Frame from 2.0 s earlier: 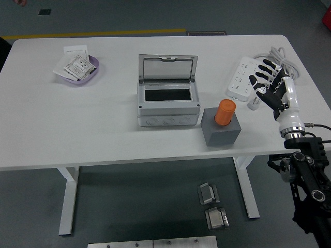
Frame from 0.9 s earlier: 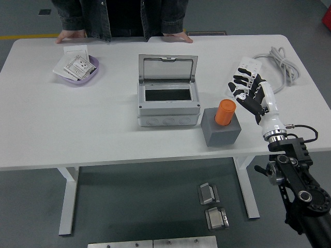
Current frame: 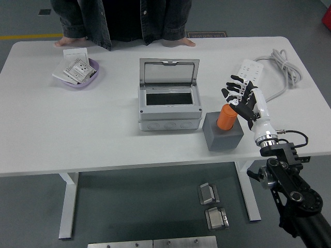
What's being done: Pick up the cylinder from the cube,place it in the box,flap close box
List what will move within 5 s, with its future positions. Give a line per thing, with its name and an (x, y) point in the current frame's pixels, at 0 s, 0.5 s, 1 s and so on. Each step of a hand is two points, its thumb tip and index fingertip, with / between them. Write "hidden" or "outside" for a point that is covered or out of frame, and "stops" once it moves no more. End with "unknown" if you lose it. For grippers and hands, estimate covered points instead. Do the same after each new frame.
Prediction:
orange cylinder: (227, 117) (227, 117) (227, 117) (227, 117) (227, 117) (227, 117) (227, 117) (227, 117) (229, 113) (219, 97) (202, 89)
black and white robot hand: (223, 89)/(231, 76) (219, 92)/(227, 80) (216, 95)/(223, 83) (213, 104)/(221, 89) (213, 107)/(219, 92) (216, 107)/(220, 95) (217, 106)/(216, 99) (218, 106)/(215, 101) (219, 101)/(217, 96) (204, 92)/(201, 88) (187, 89)/(184, 83)
human hand on the right: (195, 45)/(186, 41) (194, 45)/(185, 41) (193, 45)/(185, 41) (193, 45)/(185, 41) (192, 45)/(185, 41) (191, 43)/(186, 39) (211, 43)/(214, 36) (209, 46)/(216, 36) (208, 47)/(220, 36) (173, 50)/(178, 52) (157, 58)/(162, 69)

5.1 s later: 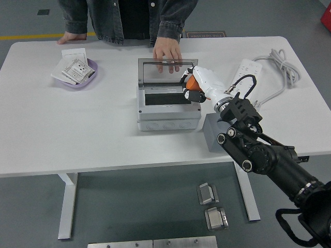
orange cylinder: (199, 88) (188, 89) (183, 89) (179, 88) (181, 91) (181, 92) (181, 92) (181, 92) (179, 95) (172, 101) (170, 102)
grey box with clear hinged lid: (169, 96) (169, 96) (169, 96) (169, 96) (170, 98) (170, 98) (170, 98) (171, 98) (176, 99) stops
black and white robot hand: (184, 89)/(180, 82) (175, 92)/(171, 86) (170, 92)/(166, 87) (166, 91)/(161, 86) (169, 94)/(165, 90) (168, 95)/(165, 91) (168, 95)/(164, 91) (167, 94)/(164, 89) (160, 92)/(160, 82) (153, 98)/(154, 85) (145, 99)/(147, 85)
human hand on the right: (155, 60)/(160, 72) (157, 62)/(161, 78) (158, 62)/(161, 79) (157, 62)/(162, 79) (158, 63)/(162, 81) (158, 63)/(162, 82) (158, 63)/(162, 82) (160, 63)/(164, 81) (163, 63)/(168, 78) stops

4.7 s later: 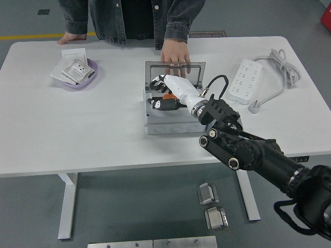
orange cylinder: (170, 102) (170, 101) (170, 101) (172, 102) (172, 102) (172, 102) (172, 102) (180, 104) (185, 105) stops
black and white robot hand: (148, 100)/(150, 85) (143, 99)/(146, 84) (141, 98)/(144, 85) (143, 100)/(146, 88) (149, 97)/(153, 85) (162, 86)/(165, 73) (170, 69)/(174, 55) (173, 55)/(178, 43) (171, 56)/(177, 43) (169, 63)/(175, 50) (169, 62)/(174, 50)
human hand on the left: (57, 43)/(63, 42) (57, 43)/(63, 42) (81, 44)/(86, 46) (124, 59)/(131, 67) (142, 82)/(151, 92) (151, 83)/(161, 96) (146, 83)/(158, 95) (139, 84)/(151, 90) (125, 61)/(128, 65) (115, 46)/(113, 51) (113, 47)/(112, 52)

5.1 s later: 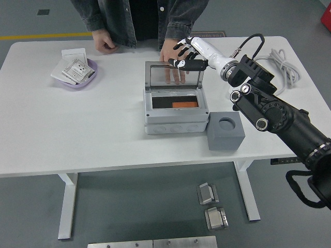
grey box with clear hinged lid: (176, 99) (176, 99) (176, 99) (176, 100) (176, 103) (176, 106) stops
black and white robot hand: (169, 60)/(173, 49) (172, 54)/(178, 43) (171, 60)/(177, 49) (168, 69)/(174, 56) (165, 81)/(170, 66) (163, 95)/(167, 79) (163, 105)/(167, 88) (181, 95)/(186, 77) (226, 69)/(234, 55) (247, 53)/(254, 43) (235, 41)/(245, 30)
human hand on the left: (113, 47)/(113, 52) (113, 47)/(113, 52) (113, 47)/(113, 52) (113, 47)/(113, 52) (113, 47)/(113, 52) (111, 41)/(109, 45) (100, 28)/(97, 31) (58, 11)/(62, 17) outside outside outside
human hand on the right: (161, 63)/(168, 83) (160, 63)/(168, 83) (160, 63)/(168, 83) (160, 63)/(168, 83) (161, 64)/(168, 82) (161, 64)/(168, 82) (163, 64)/(169, 83) (147, 50)/(155, 51) (54, 40)/(60, 41) outside outside

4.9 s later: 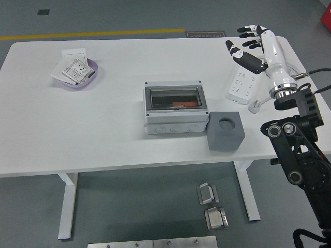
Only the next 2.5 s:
black and white robot hand: (228, 41)/(237, 30) (266, 40)/(275, 32) (276, 35)/(279, 33) (271, 29)/(277, 26) (272, 32)/(277, 29) (264, 40)/(268, 37)

